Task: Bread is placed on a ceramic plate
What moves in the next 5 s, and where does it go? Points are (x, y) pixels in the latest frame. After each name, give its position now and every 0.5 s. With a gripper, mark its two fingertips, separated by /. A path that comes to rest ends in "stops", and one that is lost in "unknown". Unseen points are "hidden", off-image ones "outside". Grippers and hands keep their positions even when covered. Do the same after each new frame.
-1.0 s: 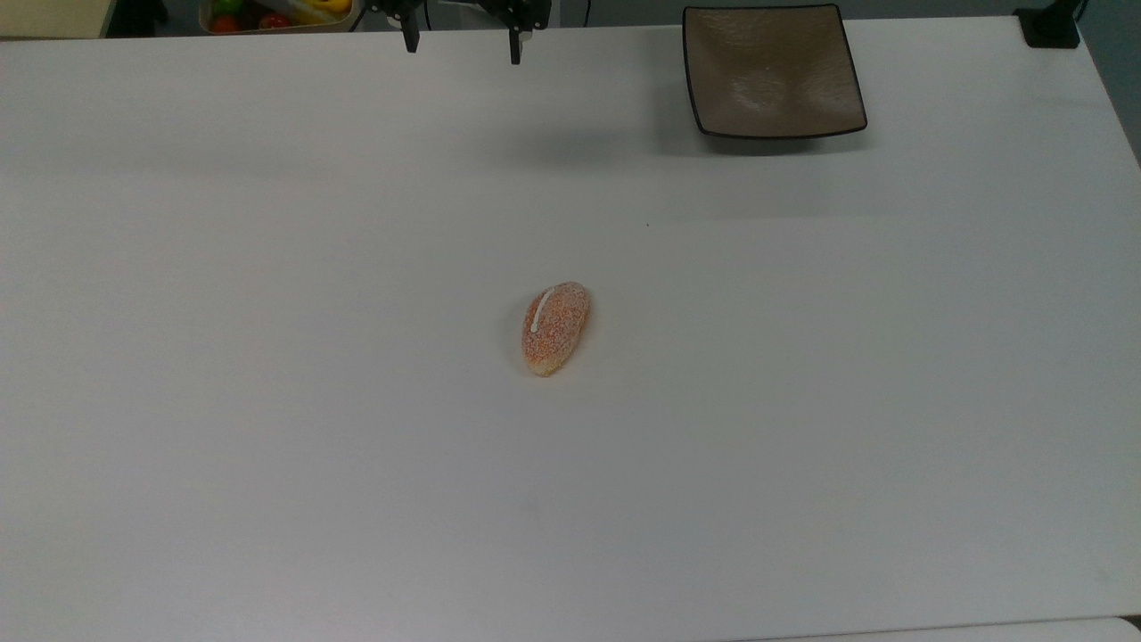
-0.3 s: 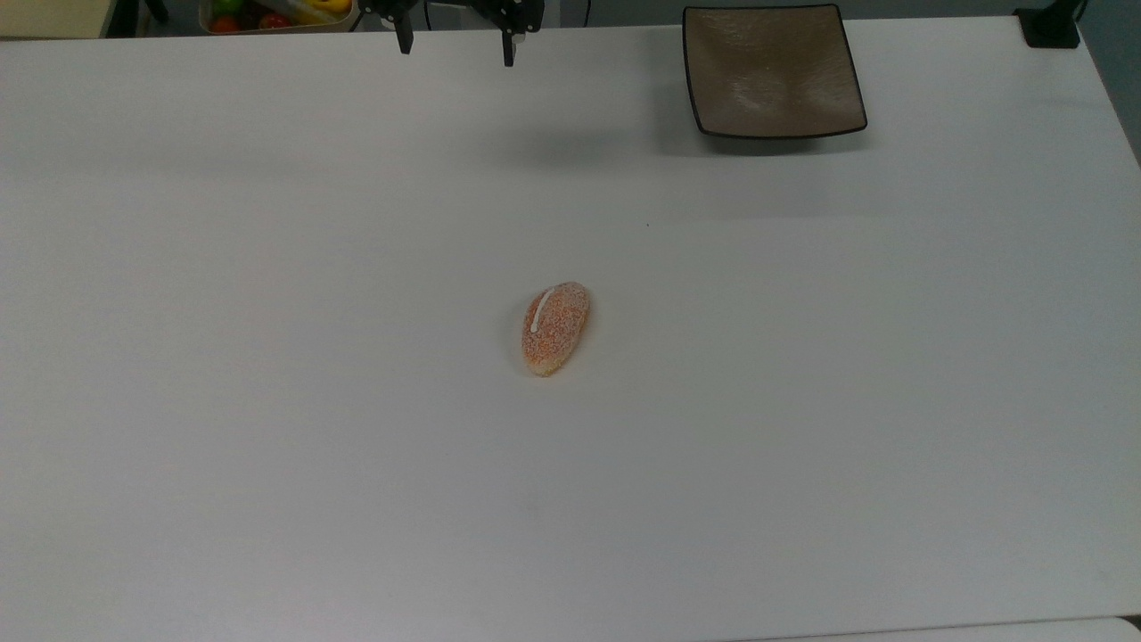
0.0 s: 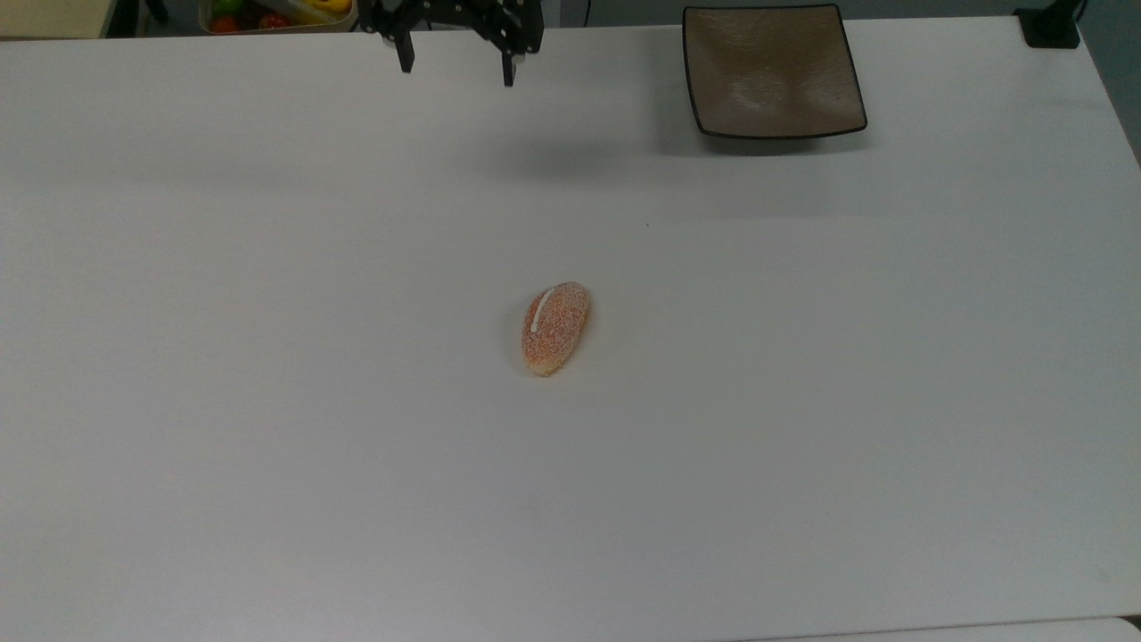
seeded bread roll: (554, 328) (554, 328) (554, 328) (554, 328) (554, 328) (547, 330) (569, 311) (673, 203) (757, 117) (796, 77) (788, 74)
gripper: (410, 77)/(504, 87) (460, 162)/(545, 184) (513, 259)/(590, 285) (511, 294)/(585, 320) (521, 315)/(593, 341) (533, 331)/(566, 343) (544, 320)/(579, 332) (656, 195)/(694, 201) (744, 116)/(779, 117) (780, 79)/(811, 77) (765, 68)/(825, 63)

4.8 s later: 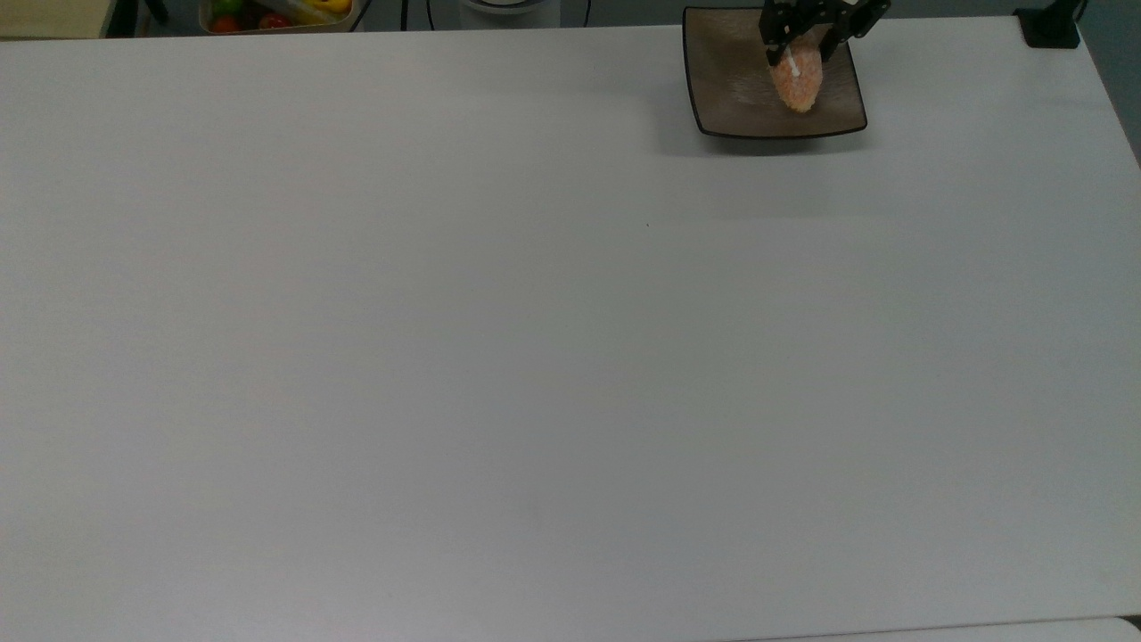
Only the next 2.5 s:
seeded bread roll: (797, 68) (772, 84) stops
gripper: (771, 71)/(815, 68) (765, 69)/(831, 63) (704, 92)/(783, 94) (538, 115)/(629, 122) (453, 110)/(544, 123) (429, 94)/(522, 109)

